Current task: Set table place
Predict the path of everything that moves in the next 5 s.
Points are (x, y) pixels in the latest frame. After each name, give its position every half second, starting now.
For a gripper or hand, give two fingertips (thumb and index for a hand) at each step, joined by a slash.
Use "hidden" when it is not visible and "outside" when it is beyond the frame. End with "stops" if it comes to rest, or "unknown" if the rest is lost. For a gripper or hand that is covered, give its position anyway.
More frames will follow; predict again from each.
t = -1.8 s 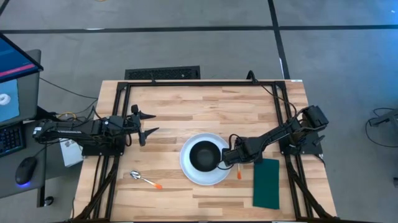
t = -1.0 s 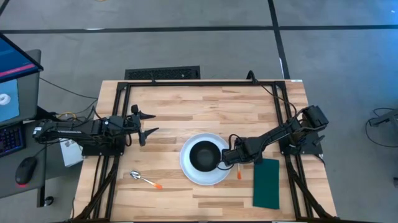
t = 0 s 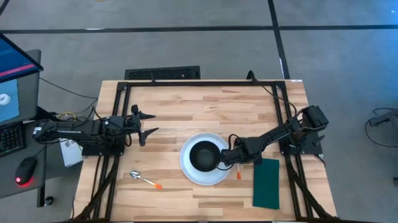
robot's left gripper: (156, 117)/(159, 128) (156, 117)/(159, 128) (156, 117)/(159, 128) (156, 117)/(159, 128) (156, 117)/(159, 128) (156, 118)/(159, 128) (156, 118)/(159, 128) (156, 117)/(159, 127) (156, 119)/(159, 129) (154, 117)/(158, 126) (154, 124)/(158, 131)
robot's right gripper: (235, 159)/(238, 160) (236, 159)/(238, 160) (236, 159)/(238, 160) (236, 159)/(239, 159) (246, 143)/(256, 142) (239, 111)/(248, 105) (245, 112)/(253, 106) (240, 121)/(245, 112) stops

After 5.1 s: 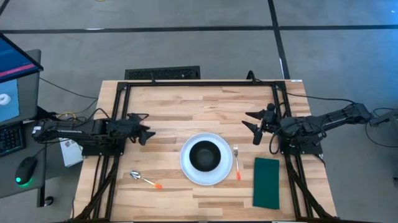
spoon with orange handle: (146, 180) (146, 180) (146, 180) (146, 180) (146, 180) (146, 180) (146, 182) (147, 185) (157, 169) (169, 150) (181, 138)
robot's left gripper: (151, 128)/(156, 133) (143, 141)/(149, 145) (134, 151)/(142, 156) (128, 167)/(138, 170) (128, 173)/(138, 174) (130, 172)/(140, 173) (132, 174)/(137, 174) (136, 174)/(137, 174) (148, 163)/(148, 163) (157, 137)/(157, 137) (170, 124)/(170, 124)

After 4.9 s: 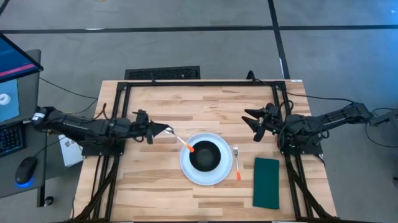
spoon with orange handle: (179, 139) (190, 134) (208, 133) (214, 129) (215, 126) (215, 125) (215, 125) (214, 129) (211, 138) (215, 150) (217, 154)
robot's left gripper: (168, 126)/(168, 126) (179, 120)/(179, 120) (199, 117)/(199, 117) (207, 113)/(207, 113) (206, 109)/(206, 109) (207, 109)/(207, 110) (207, 109)/(207, 111) (207, 115)/(207, 117) (199, 113)/(199, 118) (189, 117)/(189, 122) (183, 121)/(183, 126)
robot's right gripper: (242, 117)/(245, 110) (234, 118)/(237, 113) (225, 128)/(227, 123) (221, 135)/(224, 130) (221, 137)/(223, 133) (222, 135)/(223, 135) (222, 136)/(223, 135) (222, 137)/(223, 137) (222, 147)/(222, 147) (230, 154)/(230, 154) (235, 150)/(236, 150)

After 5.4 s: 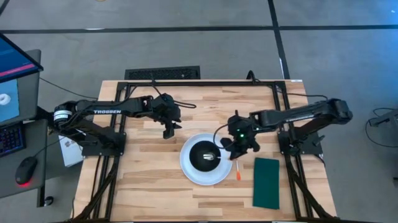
spoon with orange handle: (220, 157) (216, 160) (216, 159) (214, 159) stops
robot's left gripper: (181, 122)/(181, 127) (180, 122)/(180, 127) (180, 122)/(180, 127) (180, 123)/(180, 128) (179, 122)/(179, 127) (180, 117)/(180, 123) (173, 100)/(174, 106) (150, 95)/(152, 101) (145, 101)/(147, 106) (148, 103)/(151, 108) (152, 108)/(155, 112)
robot's right gripper: (231, 159)/(232, 159) (226, 161)/(227, 161) (226, 160)/(228, 160) (224, 158)/(227, 158) (224, 158)/(229, 159) (225, 148)/(228, 148) (239, 128)/(236, 125) (259, 115)/(257, 107) (267, 118)/(267, 112) (257, 111)/(259, 105) (252, 112)/(254, 107)

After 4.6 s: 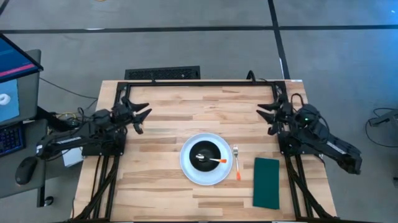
human hand: outside outside outside outside outside outside outside outside outside (1, 202)/(9, 198) (13, 180)/(21, 178)
robot's left gripper: (149, 104)/(152, 108) (153, 108)/(155, 112) (153, 108)/(155, 113) (154, 111)/(156, 116) stops

